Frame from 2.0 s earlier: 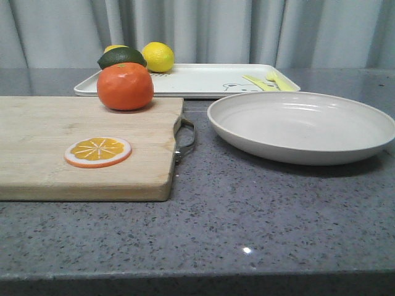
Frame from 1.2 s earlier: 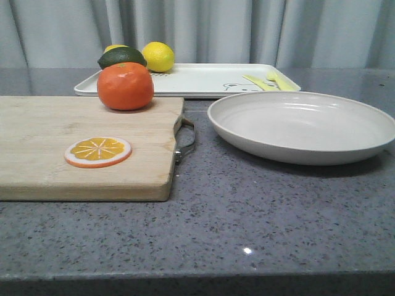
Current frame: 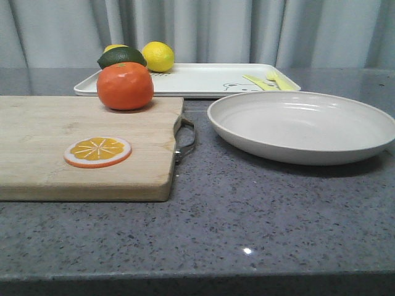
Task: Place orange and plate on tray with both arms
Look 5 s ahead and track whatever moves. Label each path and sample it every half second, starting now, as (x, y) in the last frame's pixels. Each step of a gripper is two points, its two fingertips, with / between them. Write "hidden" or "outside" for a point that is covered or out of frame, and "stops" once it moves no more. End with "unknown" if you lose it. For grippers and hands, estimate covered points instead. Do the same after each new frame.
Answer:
whole orange: (125, 86) (125, 86) (125, 86) (125, 86) (125, 86) (125, 86) (125, 86) (166, 83) (267, 76) (292, 93) (294, 105)
robot's left gripper: outside outside outside outside (89, 24)/(132, 20) (111, 71)/(151, 70) (115, 76)/(150, 74) (143, 67)/(172, 66) (261, 46)/(298, 44) (283, 83)/(322, 85) (281, 83)/(328, 84)

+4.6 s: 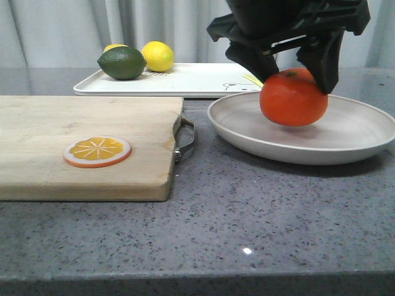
whole orange: (294, 97) (294, 107) (294, 107) (294, 107) (294, 107) (294, 107) (293, 106) (284, 100) (243, 51) (210, 38) (196, 47)
round white plate: (302, 127) (302, 127) (302, 127) (302, 127) (302, 127) (302, 127) (301, 126) (292, 119) (259, 65) (220, 50) (204, 58)
robot's left gripper: (283, 83)/(325, 84) (282, 80)/(330, 81) (270, 22)/(286, 19) outside outside outside stops
robot's right gripper: outside outside outside outside outside (366, 97)/outside (367, 122)/(388, 125) (365, 112)/(370, 113) (328, 55)/(331, 55) (277, 43)/(279, 44) (255, 61)/(257, 62)

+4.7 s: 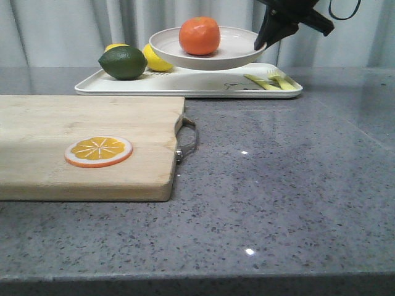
whole orange: (199, 36) (194, 55) (192, 64) stops
round white plate: (208, 48) (202, 65) (201, 73) stops
robot's right gripper: (264, 48)/(266, 49) (254, 66)/(256, 67) (251, 67)/(257, 70) (248, 64)/(261, 71) (281, 28)/(281, 28) outside outside outside outside stops

